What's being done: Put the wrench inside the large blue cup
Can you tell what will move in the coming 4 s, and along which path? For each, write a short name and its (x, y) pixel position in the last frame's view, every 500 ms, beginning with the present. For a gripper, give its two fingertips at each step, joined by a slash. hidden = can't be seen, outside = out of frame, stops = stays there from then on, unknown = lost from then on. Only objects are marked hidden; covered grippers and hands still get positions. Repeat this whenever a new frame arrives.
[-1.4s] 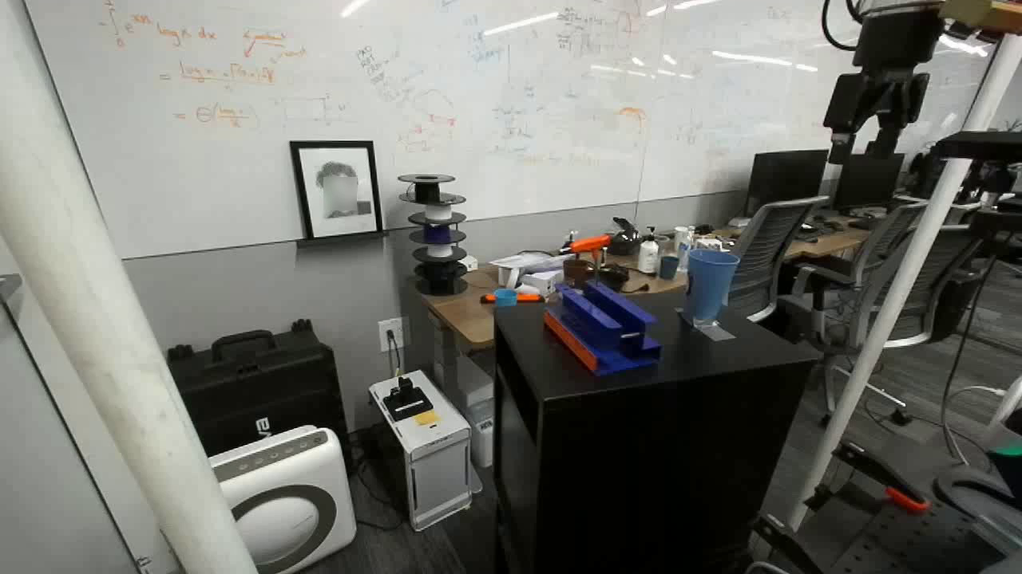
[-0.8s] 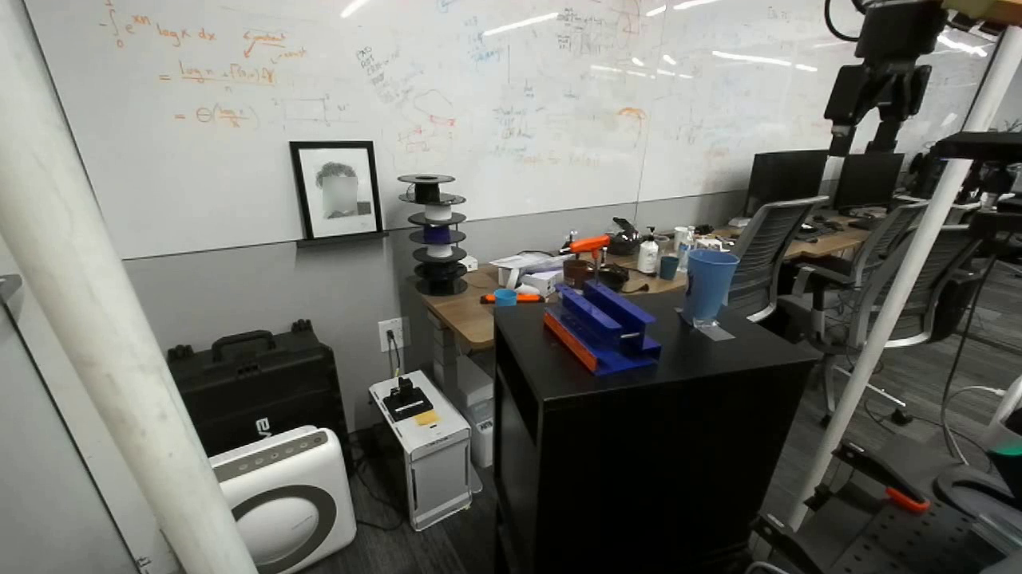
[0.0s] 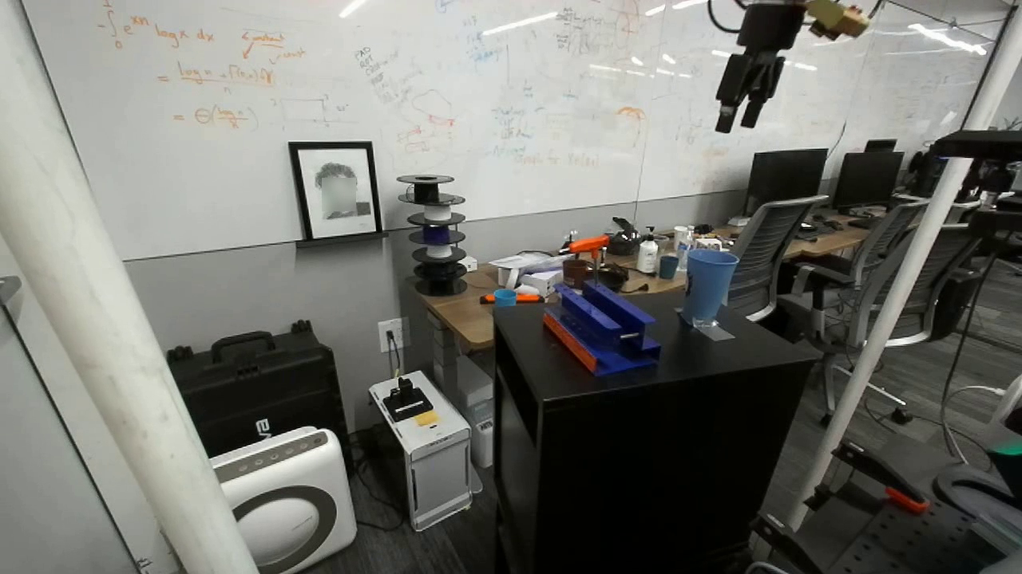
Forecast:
orange T-handle wrench: (591, 258) (591, 258) (591, 258) (591, 258) (590, 252) (589, 244) (595, 191) (639, 145) (698, 181)
gripper: (749, 129)/(726, 135) (668, 185)/(653, 191) (622, 216)/(613, 226) (602, 234)/(602, 246) (596, 248)/(598, 252) (594, 240)/(596, 243) (601, 186)/(603, 189) (650, 138)/(650, 140) (714, 175)/(712, 177)

